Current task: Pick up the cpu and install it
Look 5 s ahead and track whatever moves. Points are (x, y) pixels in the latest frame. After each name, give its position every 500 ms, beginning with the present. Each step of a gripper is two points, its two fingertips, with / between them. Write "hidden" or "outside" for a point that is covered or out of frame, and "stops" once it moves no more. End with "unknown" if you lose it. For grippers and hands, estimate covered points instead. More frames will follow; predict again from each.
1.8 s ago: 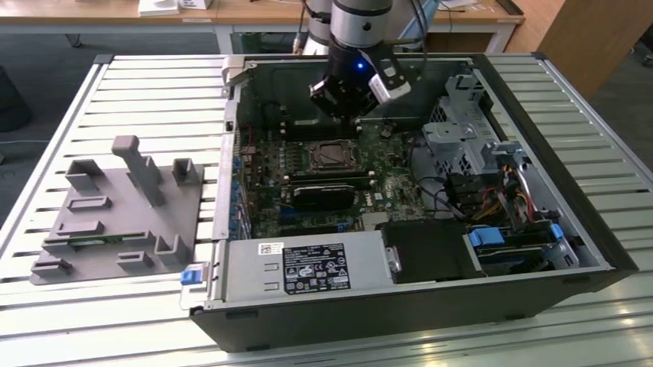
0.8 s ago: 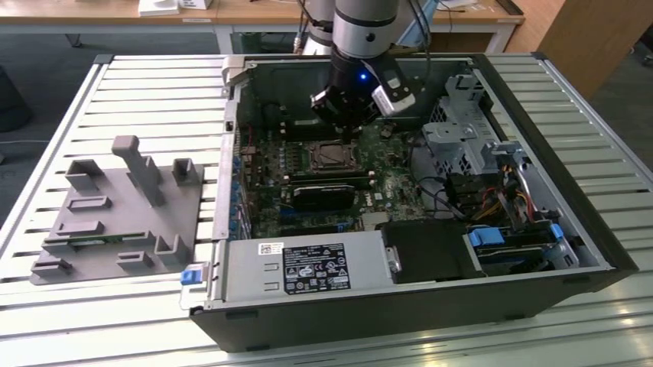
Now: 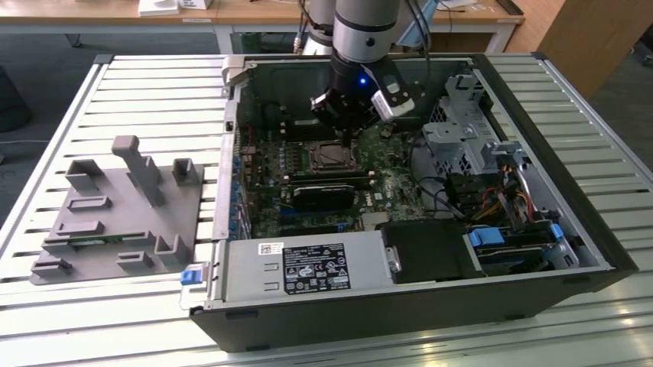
gripper: (344, 149)/(344, 149) (345, 154)/(345, 154) (344, 157)/(343, 157) (342, 161)/(341, 161) (338, 163)/(338, 163) (334, 164)/(334, 164) (330, 166)/(330, 166) (328, 169)/(328, 169) (328, 171)/(327, 171) stops

